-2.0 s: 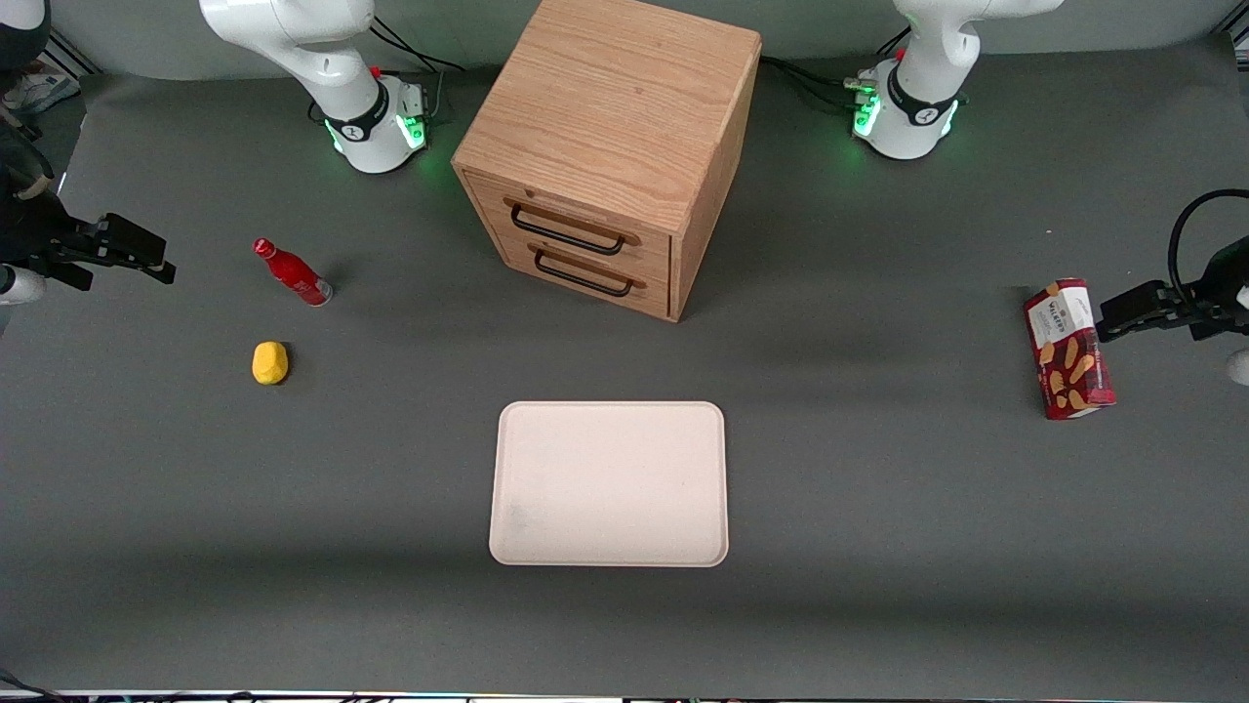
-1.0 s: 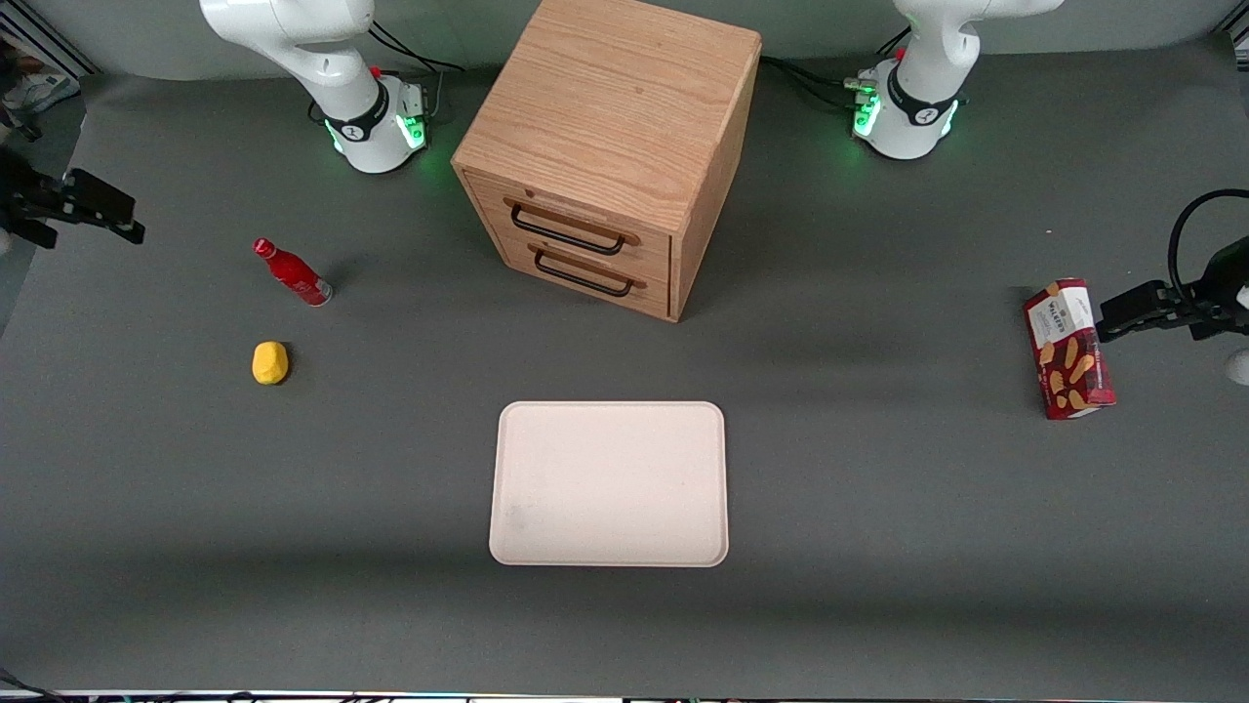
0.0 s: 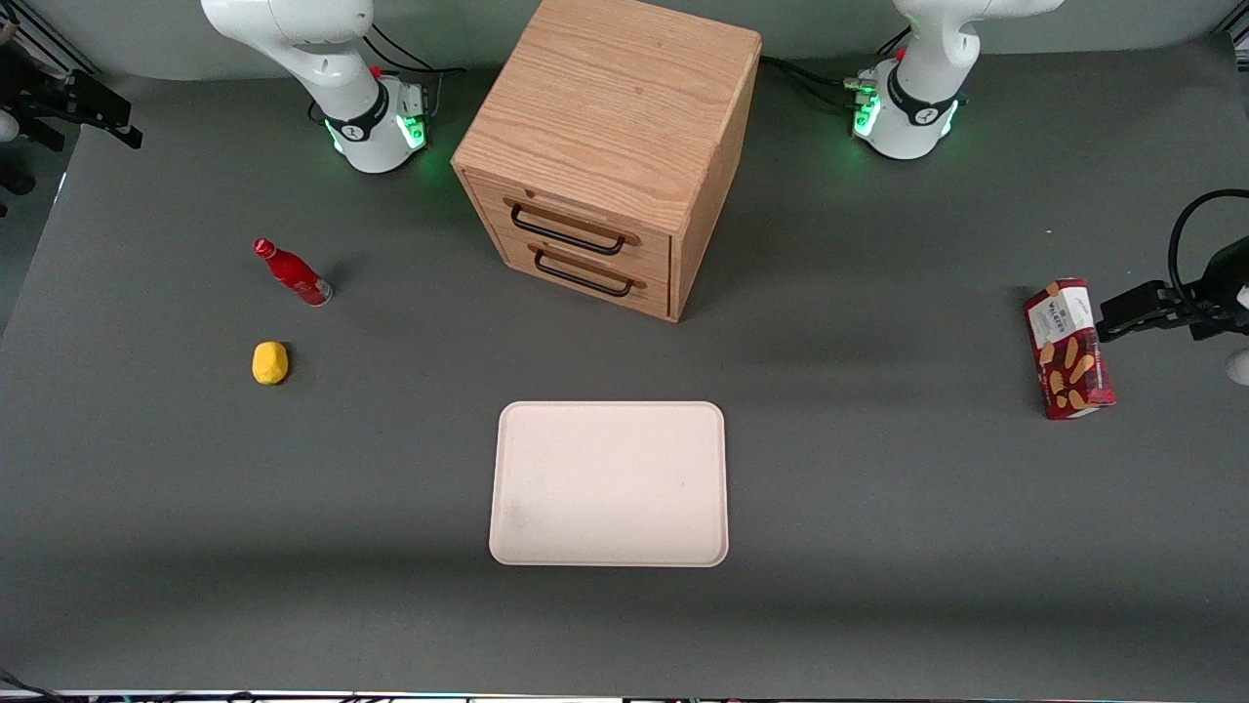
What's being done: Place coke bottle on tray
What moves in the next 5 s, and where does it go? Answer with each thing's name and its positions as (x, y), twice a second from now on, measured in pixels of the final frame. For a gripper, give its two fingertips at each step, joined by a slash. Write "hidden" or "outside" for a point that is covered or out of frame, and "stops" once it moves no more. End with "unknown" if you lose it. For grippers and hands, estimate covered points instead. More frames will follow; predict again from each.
red coke bottle: (295, 273) (295, 273) (295, 273) (295, 273) (295, 273) (295, 273) (295, 273) (295, 273) (288, 272) (280, 270) (219, 252)
gripper: (66, 147)/(138, 144) (111, 188)/(177, 185) (175, 238)/(234, 234) (218, 255)/(272, 251) (239, 260)/(289, 257) (241, 265)/(290, 261) (244, 264)/(292, 260) (256, 262)/(289, 260) (266, 260)/(283, 259) (250, 256)/(267, 255) (180, 237)/(201, 235)

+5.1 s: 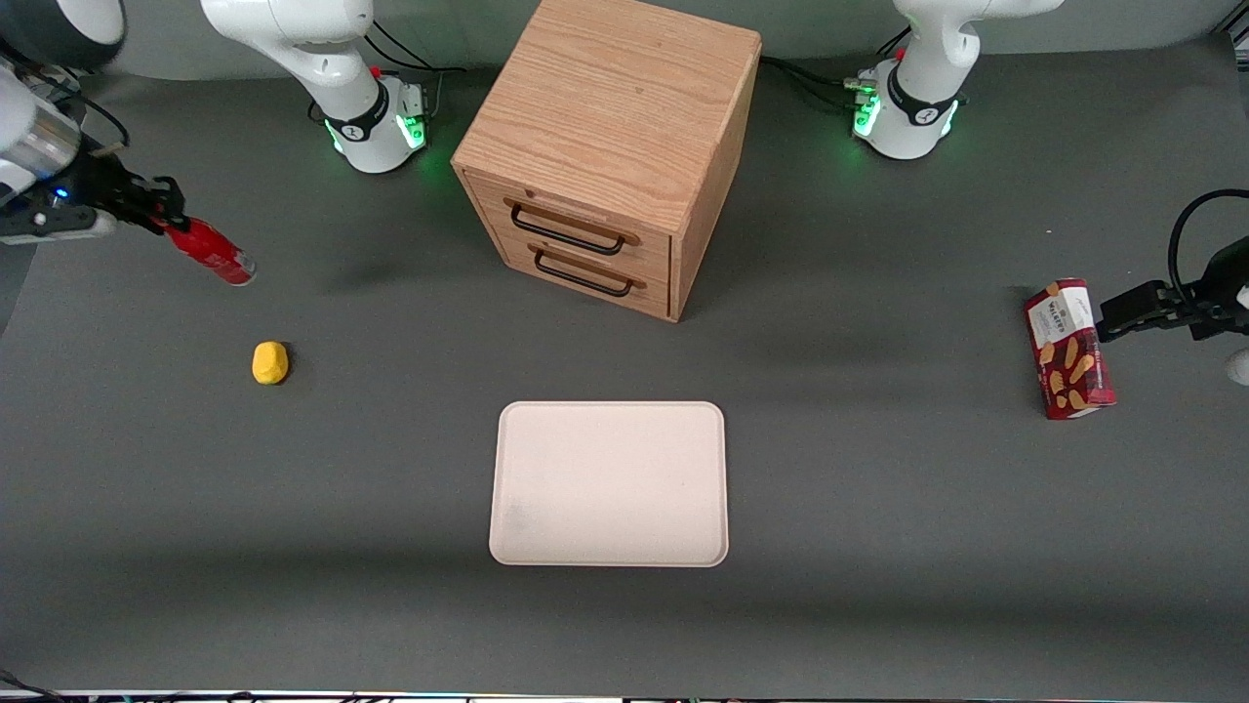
red coke bottle: (207, 248) (130, 206) (129, 237) (220, 323) (319, 348) (418, 374) (481, 412) (504, 448) (511, 465) stops
gripper: (162, 228)/(184, 226) (61, 168)/(88, 166) (65, 214)/(94, 209) (176, 317)/(204, 310) (326, 358)/(353, 355) (422, 355)/(448, 355) (446, 396)/(471, 397) (473, 434)/(496, 436) (488, 462)/(509, 464) (493, 463)/(514, 465) (481, 465)/(527, 469)

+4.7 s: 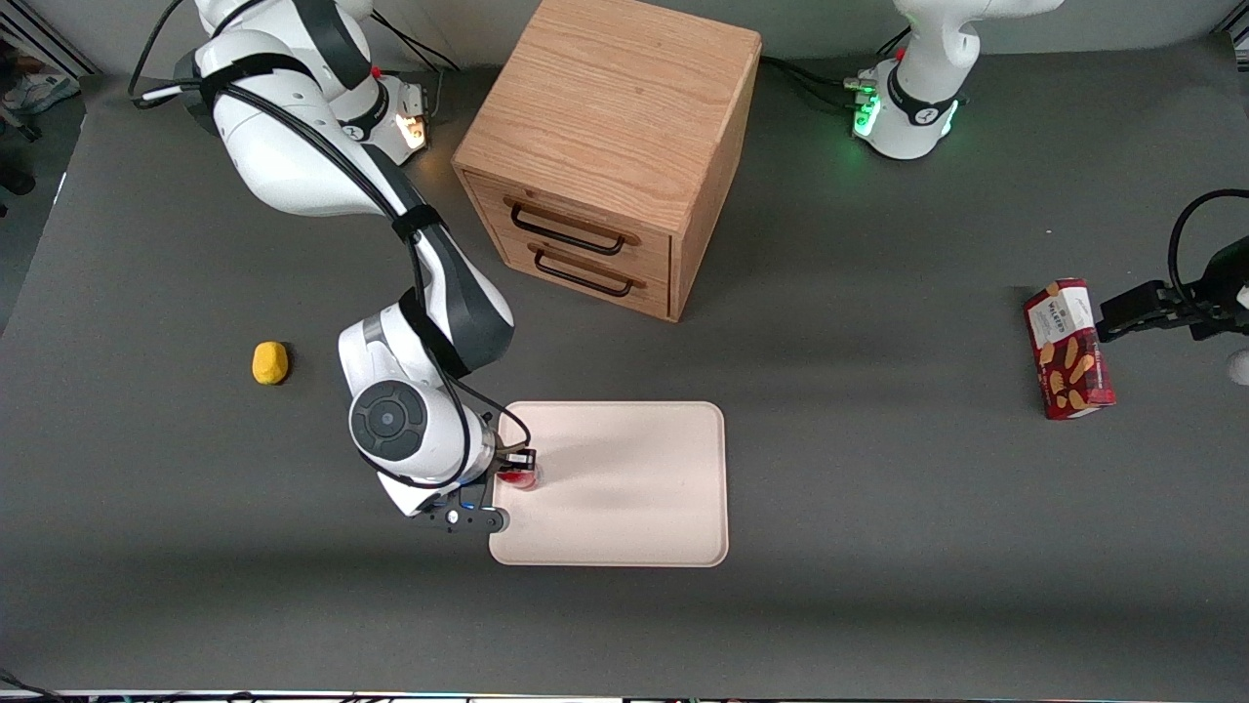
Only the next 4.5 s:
gripper: (493, 464)/(515, 466) (474, 464)/(532, 469) (454, 452)/(516, 457) (368, 386)/(439, 394) (234, 317)/(310, 316) (146, 291)/(220, 288) (122, 299)/(193, 298) (95, 287)/(167, 288) (105, 289)/(177, 288) (107, 290)/(179, 288)

